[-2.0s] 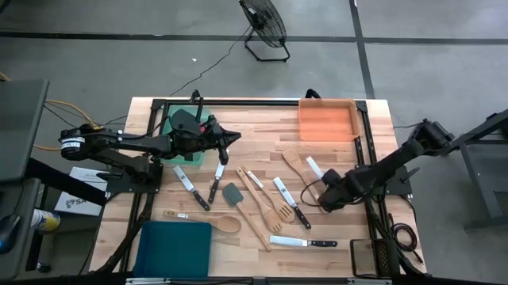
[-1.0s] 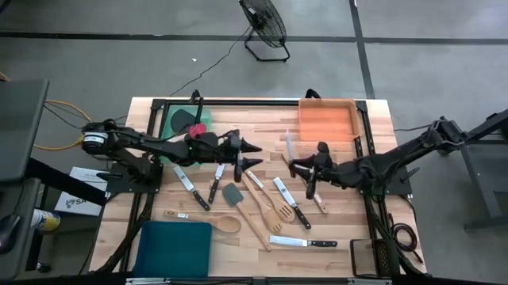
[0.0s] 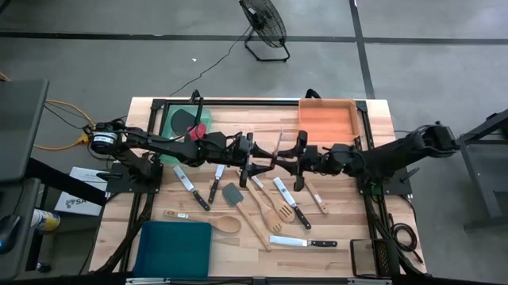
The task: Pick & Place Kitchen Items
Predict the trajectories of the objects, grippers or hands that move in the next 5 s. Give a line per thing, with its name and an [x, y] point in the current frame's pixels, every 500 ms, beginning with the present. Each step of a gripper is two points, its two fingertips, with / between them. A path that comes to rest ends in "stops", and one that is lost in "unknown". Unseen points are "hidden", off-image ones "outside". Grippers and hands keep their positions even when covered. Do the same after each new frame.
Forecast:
black-handled knife: [276, 150] [275, 148] [274, 148] [255, 161] [228, 189] [201, 216] [183, 232] [174, 241] [176, 241] stops
robot's left gripper: [274, 157]/[273, 169] [274, 159]/[273, 165] [273, 160]/[273, 164] [254, 164]/[254, 168] [213, 193]/[212, 198] [184, 221]/[184, 225] [163, 239]/[163, 243] [152, 245]/[152, 250] [155, 239]/[156, 249] [168, 236]/[169, 240] [195, 213]/[195, 213]
robot's right gripper: [271, 158]/[272, 154] [268, 157]/[269, 153] [268, 164]/[269, 154] [285, 177]/[286, 161] [293, 182]/[294, 166] [293, 181]/[294, 165] [293, 181]/[295, 165] [293, 181]/[295, 165] [293, 181]/[296, 165] [295, 182]/[298, 168] [304, 176]/[311, 165]

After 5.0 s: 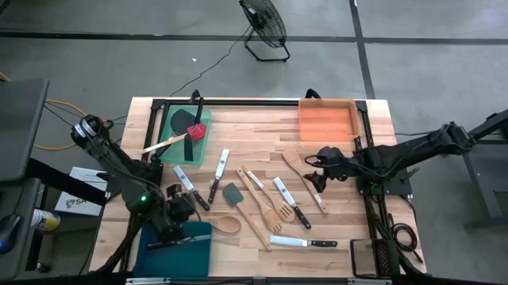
wooden spatula: [306, 180] [306, 180] [306, 180] [306, 180] [306, 180] [303, 181] [306, 175] [316, 155] [322, 142] [328, 137] [332, 129]
robot's left gripper: [195, 213]/[195, 213] [214, 186]/[214, 186] [234, 171]/[234, 171] stops
robot's right gripper: [304, 176]/[311, 165] [312, 184]/[320, 175] [323, 201]/[333, 191] [321, 209]/[332, 199] [320, 211]/[329, 203] [323, 208]/[326, 205] [325, 202]/[328, 199] [337, 184]/[341, 181] [336, 167]/[340, 165] [346, 162]/[350, 160] [347, 155]/[351, 153]

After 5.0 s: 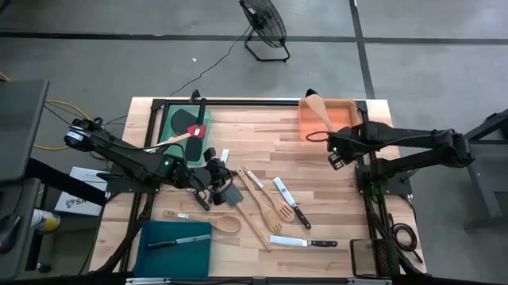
wooden spatula: [332, 129] [322, 123] [326, 118] [327, 115] [300, 102] [303, 88] [322, 84] [334, 85] [338, 88] [335, 94] [332, 100]
robot's left gripper: [237, 173]/[237, 173] [237, 174]/[237, 174] [236, 177]/[236, 177] [235, 179]/[235, 179] [236, 180]/[236, 180] [236, 183]/[236, 183] stops
robot's right gripper: [347, 155]/[351, 153] [342, 146]/[346, 143] [342, 141]/[346, 138] [345, 136]/[349, 133] [321, 135]/[325, 133] [306, 121]/[309, 119] [322, 118]/[326, 117] [321, 119]/[325, 120] [308, 112]/[309, 113] [303, 109]/[302, 110] [299, 114]/[298, 117]

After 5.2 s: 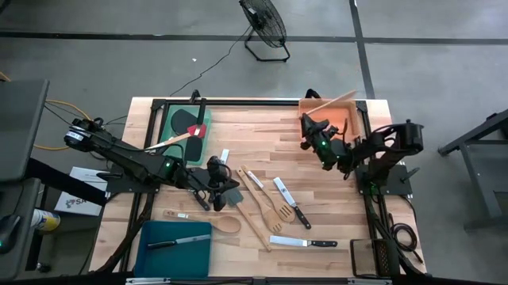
wooden spatula: [331, 103] [329, 109] [326, 110] [321, 116] stops
robot's right gripper: [302, 115]/[301, 117] [302, 118]/[300, 121] [301, 117]/[299, 122] [300, 114]/[298, 119] [297, 114]/[298, 115] [296, 134]/[298, 129] [296, 156]/[299, 149] [302, 181]/[305, 173] [305, 209]/[309, 200] [301, 215]/[306, 206] [302, 216]/[308, 207]

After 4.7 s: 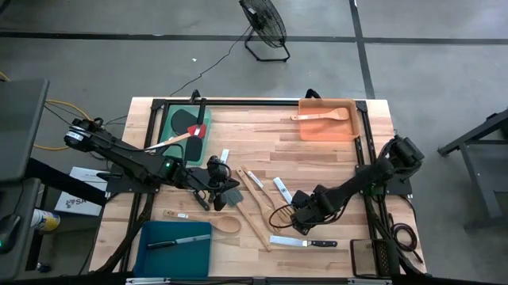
black-handled knife: [292, 203] [294, 202] [297, 202] [297, 202] [295, 203] [298, 203] [301, 186] [298, 182] [294, 179] [295, 175] [299, 171]
robot's left gripper: [240, 184]/[240, 184] [240, 184]/[240, 184] [240, 184]/[240, 184] [240, 184]/[240, 184] [239, 184]/[239, 184] [239, 184]/[239, 184] [239, 184]/[239, 184] [239, 184]/[239, 184] [239, 183]/[239, 184] [243, 185]/[243, 186] [248, 174]/[250, 181]
robot's right gripper: [303, 215]/[308, 206] [301, 218]/[307, 209] [297, 218]/[304, 210] [294, 214]/[302, 207] [304, 214]/[311, 208] [310, 209]/[312, 206] [309, 193]/[311, 190] [301, 186]/[303, 182] [295, 184]/[297, 181] [297, 177]/[300, 174] [304, 176]/[306, 173]

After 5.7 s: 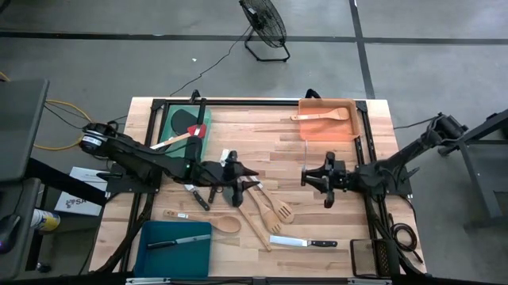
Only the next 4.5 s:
black-handled knife: [305, 165] [292, 168] [281, 170] [274, 169] [268, 168] [261, 169] [250, 178] [221, 196] [202, 218] [181, 237]
robot's left gripper: [259, 174]/[260, 182] [263, 172]/[264, 183] [263, 171]/[264, 186] [264, 173]/[265, 188] [264, 177]/[265, 183] [264, 179]/[264, 183] [248, 182]/[248, 187] [213, 205]/[212, 209] [184, 230]/[184, 234] [159, 249]/[159, 253]
robot's right gripper: [302, 178]/[302, 174] [295, 177]/[294, 173] [274, 180]/[273, 176] [260, 179]/[259, 175] [259, 177]/[259, 172] [259, 182]/[258, 171] [273, 194]/[272, 178] [283, 196]/[283, 180] stops

